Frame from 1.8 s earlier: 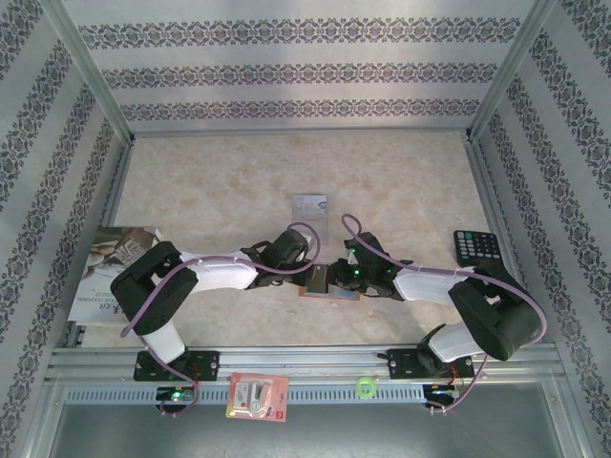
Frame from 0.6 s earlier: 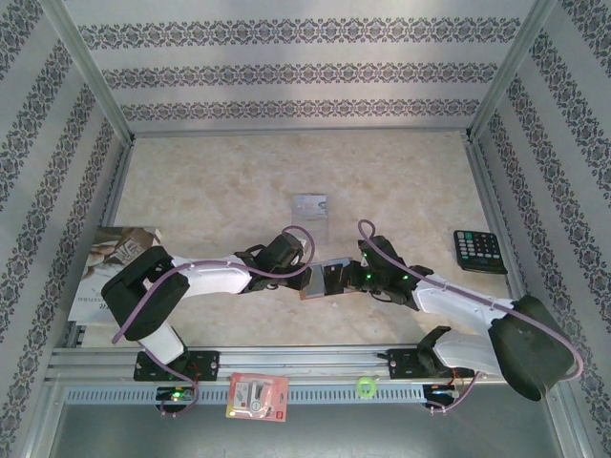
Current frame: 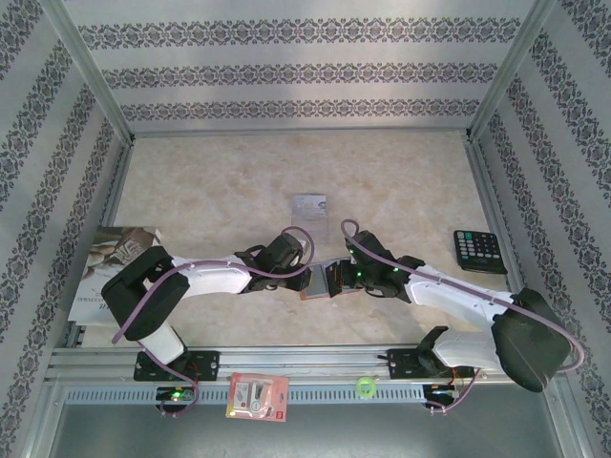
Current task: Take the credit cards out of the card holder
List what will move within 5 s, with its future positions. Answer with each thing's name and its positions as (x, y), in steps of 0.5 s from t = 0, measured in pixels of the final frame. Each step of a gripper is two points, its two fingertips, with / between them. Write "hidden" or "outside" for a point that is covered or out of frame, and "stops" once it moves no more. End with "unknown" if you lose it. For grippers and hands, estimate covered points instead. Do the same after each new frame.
black credit card: (334, 280) (333, 281) (333, 278) (334, 268) (328, 233) (316, 212) (312, 208) (313, 208) (313, 210) (313, 206) (309, 213)
robot's left gripper: (299, 265)/(306, 267) (298, 266)/(306, 267) (299, 265)/(306, 267) (297, 265)/(309, 268) (274, 238)/(305, 243) (237, 242)/(268, 239) (235, 247)/(265, 243) (233, 250)/(264, 245) (232, 248)/(262, 242) stops
robot's right gripper: (336, 272)/(336, 272) (333, 275)/(337, 275) (332, 273)/(335, 273) (335, 267)/(335, 267) (330, 221)/(330, 221) (310, 201)/(310, 201) (309, 206)/(309, 206) (308, 206)/(308, 206) (310, 206)/(310, 206) (306, 210)/(309, 200) (297, 185)/(301, 182)

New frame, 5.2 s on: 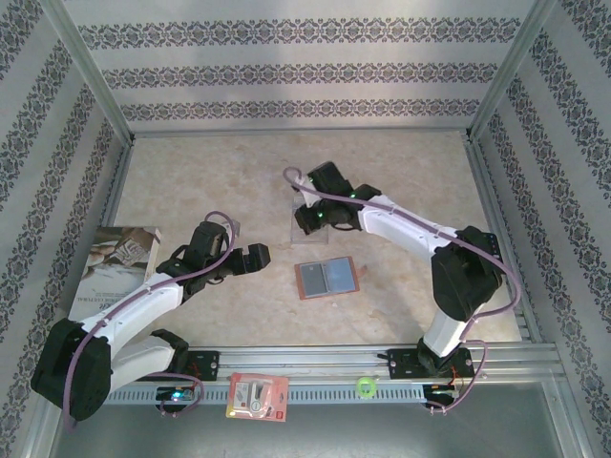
brown card holder with clear sleeves: (327, 278) (327, 278) (327, 278) (327, 278) (326, 278) (325, 279) (322, 278) (318, 276) (314, 275) stops
black credit card: (312, 280) (312, 280) (312, 280) (312, 280) hidden hidden hidden hidden (299, 278) stops
robot's left gripper: (234, 251)/(262, 244) (236, 249)/(263, 242) (234, 246)/(261, 239) (234, 246)/(261, 239) (236, 251)/(262, 244) (238, 256)/(262, 249) (250, 263)/(271, 259) (267, 266)/(277, 265) (286, 265)/(287, 264) (292, 265)/(292, 265) (294, 265)/(294, 265)
robot's right gripper: (297, 216)/(298, 215) (305, 228)/(305, 227) (305, 217)/(305, 217) (308, 206)/(308, 206) (306, 258)/(316, 252) (301, 285)/(311, 277) (297, 278)/(297, 278) (292, 270)/(292, 270) (296, 270)/(296, 270) (299, 270)/(299, 270) (324, 263)/(337, 264)

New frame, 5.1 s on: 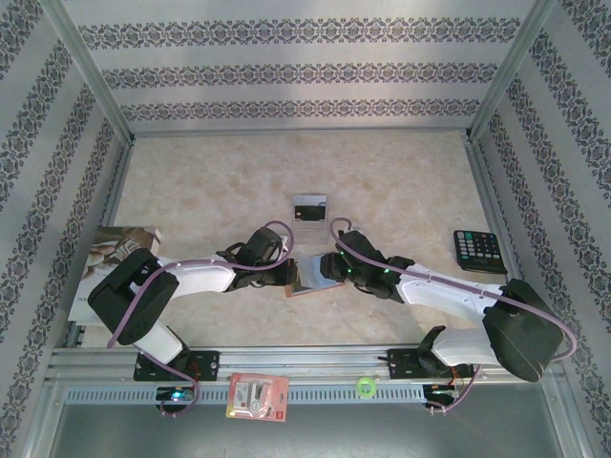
black credit card: (299, 277) (299, 277) (299, 277) (299, 277) (300, 276) (303, 275) (305, 276) (305, 276) (306, 275) (309, 275) (312, 274)
robot's left gripper: (294, 266)/(295, 266) (296, 266)/(297, 266) (331, 267)/(331, 268) (316, 264)/(322, 264) (286, 267)/(293, 267) stops
robot's right gripper: (322, 262)/(336, 263) (309, 270)/(324, 266) (341, 257)/(357, 255) (337, 265)/(348, 264) (321, 272)/(323, 272) (321, 277)/(328, 276) (312, 272)/(315, 272) (314, 273)/(316, 274) (312, 273)/(315, 274) (312, 273)/(316, 274) (321, 268)/(329, 269)

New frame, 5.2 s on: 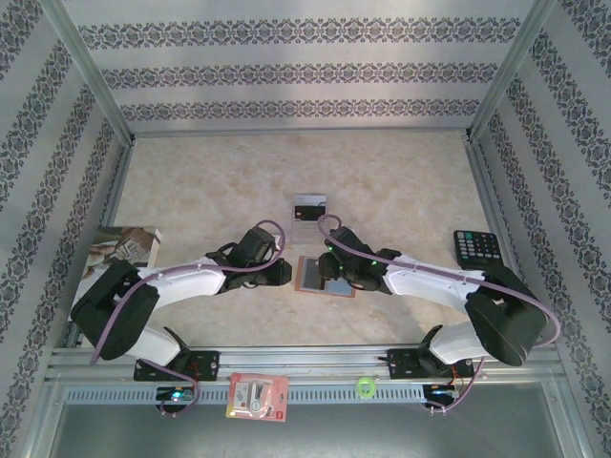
black credit card: (313, 274) (314, 274) (314, 274) (314, 275) (314, 276) (323, 275) (331, 266) (328, 247) (319, 232) (311, 218) (311, 216)
robot's left gripper: (283, 264)/(288, 264) (305, 256)/(311, 257) (305, 257)/(308, 257) (304, 259)/(306, 259) (303, 259)/(305, 259) (302, 259)/(304, 259) (298, 258)/(307, 259) (264, 236)/(290, 233) (230, 241)/(259, 236) (223, 244)/(253, 236) (221, 247)/(250, 238)
robot's right gripper: (321, 263)/(329, 263) (325, 265)/(331, 266) (319, 269)/(324, 270) (322, 271)/(327, 273) (319, 272)/(322, 274) (332, 273)/(332, 273) (335, 259)/(335, 259) (328, 237)/(328, 237) (311, 206)/(311, 206) (306, 206)/(306, 206) (305, 204)/(305, 203)

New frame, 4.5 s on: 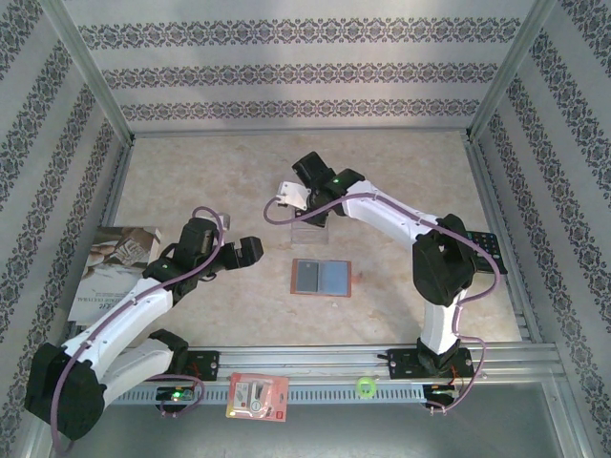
brown card holder with clear sleeves: (321, 278) (321, 278) (321, 278) (321, 278) (321, 278) (321, 278) (321, 278) (317, 280) (311, 283) stops
black credit card: (306, 277) (306, 277) (306, 277) (306, 277) (306, 277) hidden hidden hidden hidden (295, 284) (295, 284)
robot's left gripper: (223, 244)/(253, 236) (221, 247)/(250, 238) (220, 247)/(249, 238) (221, 247)/(249, 237) (223, 250)/(249, 240) (226, 257)/(251, 246) (226, 259)/(252, 248) (228, 260)/(252, 249) (254, 266)/(267, 262) (279, 273)/(280, 273) (287, 276)/(287, 276)
robot's right gripper: (306, 207)/(306, 206) (305, 204)/(305, 203) (304, 206)/(304, 205) (303, 196)/(308, 185) (296, 219)/(307, 212) (295, 286)/(304, 280) (292, 287)/(301, 280) (292, 285)/(296, 282) (289, 285)/(289, 285) stops

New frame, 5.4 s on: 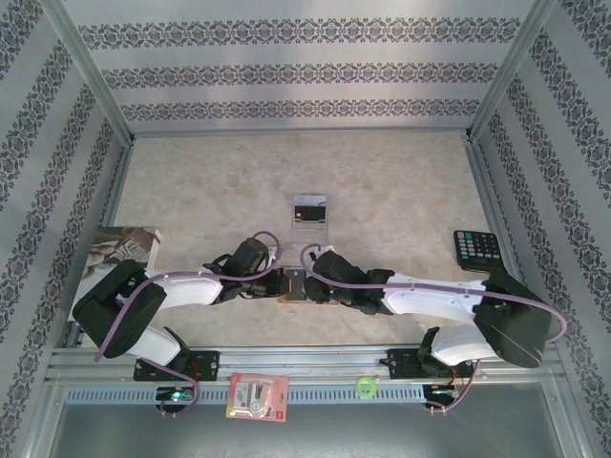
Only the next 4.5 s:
robot's left gripper: (288, 278)/(289, 277) (303, 276)/(306, 276) (327, 290)/(332, 291) (296, 252)/(308, 253) (278, 264)/(290, 264) (285, 266)/(291, 266) (285, 269)/(288, 269) stops
robot's right gripper: (305, 283)/(313, 280) (325, 275)/(340, 273) (337, 274)/(351, 273) (321, 278)/(328, 276) (320, 290)/(322, 290) (303, 275)/(307, 275) (303, 277)/(306, 278) (303, 280)/(306, 280) (303, 281)/(303, 281) (310, 281)/(310, 281)

